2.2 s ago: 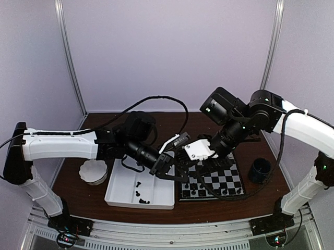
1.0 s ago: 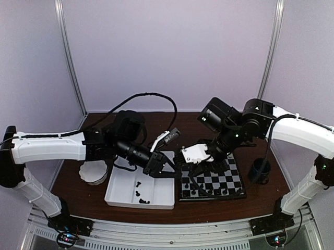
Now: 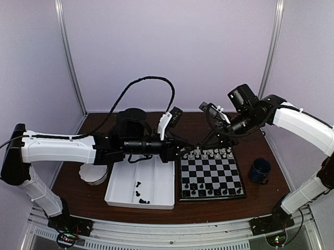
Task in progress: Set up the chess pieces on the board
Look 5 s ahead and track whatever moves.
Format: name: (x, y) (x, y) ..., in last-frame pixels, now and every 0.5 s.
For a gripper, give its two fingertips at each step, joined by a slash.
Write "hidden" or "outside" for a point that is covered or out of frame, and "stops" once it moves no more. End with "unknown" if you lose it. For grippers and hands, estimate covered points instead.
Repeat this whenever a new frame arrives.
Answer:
black chess pawn: (199, 145) (200, 146) (203, 147) (212, 151) (212, 164) (210, 179) (209, 183) (209, 185) stops
left gripper: (194, 149)/(195, 145) (199, 148)/(200, 145) (203, 148)/(204, 146) (212, 152)/(213, 149) (211, 164)/(213, 163) (208, 179)/(211, 178) (207, 183)/(211, 182) (207, 185)/(210, 184) (206, 184)/(210, 182) (204, 181)/(210, 178) (191, 180)/(197, 177)
right gripper: (200, 145)/(201, 148) (200, 147)/(202, 150) (205, 146)/(207, 150) (237, 140)/(237, 143) (243, 141)/(244, 144) (244, 143)/(245, 146) stops

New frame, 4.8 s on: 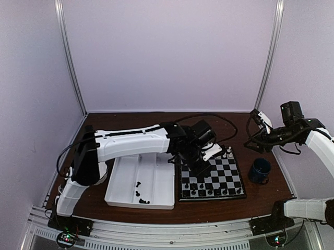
black chess pawn: (138, 184) (138, 184) (138, 184) (138, 184) (138, 184) (139, 187) (139, 191) (141, 193) stops
left gripper: (202, 179)/(210, 176) (177, 182)/(183, 178) (151, 184)/(156, 180) (144, 184)/(150, 181) (141, 184)/(150, 184) (140, 185)/(149, 186) (141, 187)/(149, 186) (139, 181)/(144, 180) (139, 190)/(144, 188) (140, 195)/(144, 193) (140, 194)/(143, 192)

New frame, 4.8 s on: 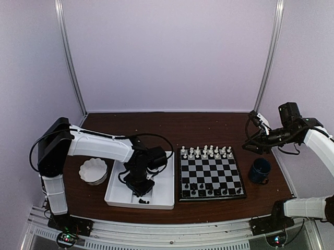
black chess pawn: (141, 194) hidden (160, 168) (169, 162) (171, 162) (172, 162) (172, 162) (172, 162) (174, 159) (212, 166) (218, 177)
left gripper: (139, 197)/(143, 195) (141, 188)/(145, 187) (159, 172)/(160, 169) (170, 166)/(170, 164) (171, 167)/(171, 164) (171, 167)/(172, 165) (172, 167)/(172, 164) (172, 167)/(172, 164) (170, 167)/(171, 164) (153, 165)/(155, 162) (146, 167)/(148, 163)
right gripper: (243, 145)/(244, 148) (242, 145)/(243, 148) (205, 147)/(206, 151) (178, 154)/(180, 157) (173, 156)/(176, 160) (171, 158)/(173, 162) (171, 159)/(173, 162) (171, 159)/(173, 162) (174, 156)/(176, 159) (211, 163)/(213, 165) (217, 174)/(220, 175)

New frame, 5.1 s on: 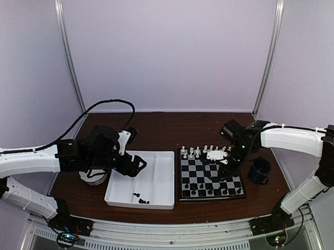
black chess pawn: (137, 195) (137, 195) (137, 195) (137, 195) (137, 195) (137, 195) hidden hidden hidden (135, 183) (136, 188)
left gripper: (145, 167)/(147, 164) (144, 168)/(146, 164) (145, 168)/(147, 165) (139, 173)/(142, 170) (132, 192)/(140, 189) (136, 197)/(147, 196) (132, 196)/(149, 196) (131, 192)/(148, 191) (134, 186)/(151, 188) (135, 183)/(150, 186) (135, 183)/(150, 187)
right gripper: (218, 177)/(221, 178) (216, 182)/(218, 183) (215, 183)/(218, 184) (216, 182)/(221, 184) (219, 175)/(224, 177) stops

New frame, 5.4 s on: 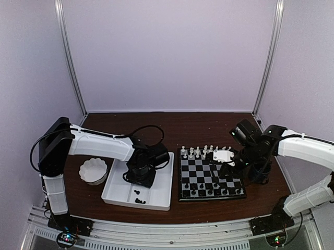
black chess pawn: (137, 192) hidden hidden hidden hidden (159, 159) (162, 160) (165, 159) (165, 158) (165, 158) (167, 155)
left gripper: (136, 184)/(150, 188) (136, 189)/(148, 192) (136, 194)/(145, 195) (138, 194)/(144, 193) (142, 184)/(145, 181) (156, 169)/(158, 166) (163, 166)/(164, 163) (166, 165)/(167, 162) (166, 165)/(167, 161) (166, 164)/(167, 160) (166, 169)/(168, 164)
right gripper: (219, 176)/(224, 178) (219, 176)/(224, 178) (219, 176)/(224, 178) (217, 171)/(222, 173) (212, 156)/(216, 158) (189, 147)/(191, 150) (171, 149)/(173, 152) (167, 150)/(169, 154) (165, 154)/(167, 157) (164, 155)/(166, 157) (168, 152)/(169, 154)

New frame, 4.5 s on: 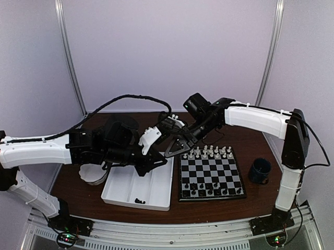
black chess pawn: (165, 158) (167, 155) hidden hidden (224, 184) stops
left gripper: (166, 164)/(166, 160) (165, 169)/(168, 165) (152, 176)/(160, 166) (143, 181)/(155, 165) (141, 179)/(153, 164) (139, 182)/(151, 166) (137, 183)/(148, 168) (134, 184)/(142, 174) (136, 199)/(142, 197) (138, 203)/(146, 203) (138, 202)/(141, 201)
right gripper: (164, 155)/(166, 157) (168, 151)/(169, 153) (201, 160)/(203, 162) (227, 178)/(229, 179) (223, 182)/(225, 183) (222, 183)/(224, 184) (221, 184)/(225, 185) (223, 181)/(228, 183) (225, 176)/(231, 177) stops

